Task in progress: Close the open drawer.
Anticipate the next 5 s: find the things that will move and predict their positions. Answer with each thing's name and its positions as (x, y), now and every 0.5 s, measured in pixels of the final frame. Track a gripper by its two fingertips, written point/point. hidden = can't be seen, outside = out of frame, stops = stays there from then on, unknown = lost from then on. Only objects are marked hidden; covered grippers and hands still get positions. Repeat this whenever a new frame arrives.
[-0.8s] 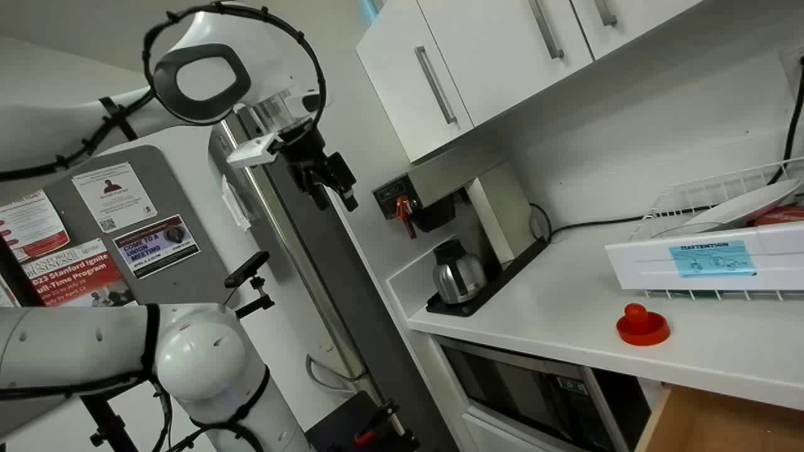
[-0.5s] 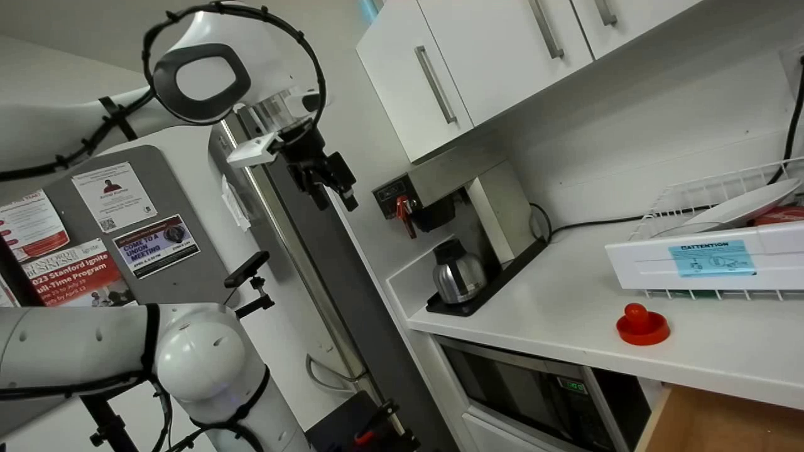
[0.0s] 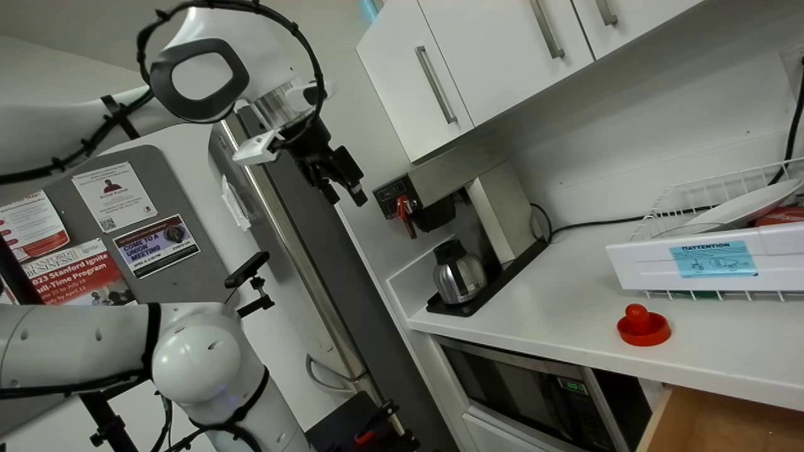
gripper: (364, 202)/(338, 202) (422, 254)/(399, 234) (459, 415)/(448, 347) (458, 440)/(452, 367) outside/(470, 401) outside outside outside outside outside outside

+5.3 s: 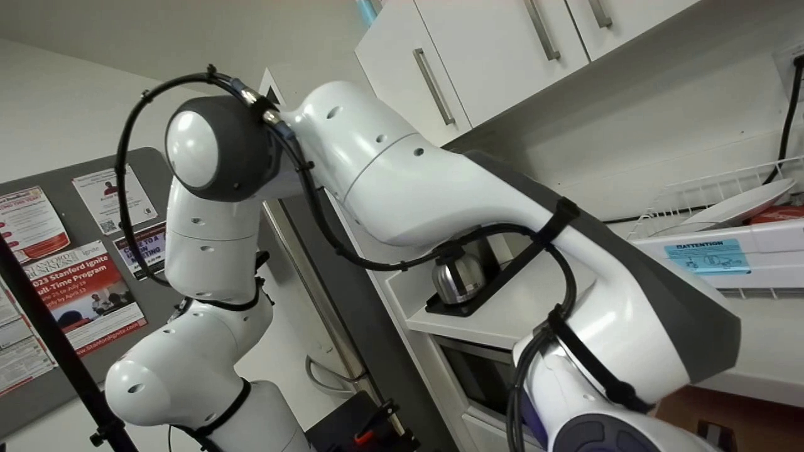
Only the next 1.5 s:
gripper: outside outside (740, 432)/(740, 431) (673, 426)/(672, 424)

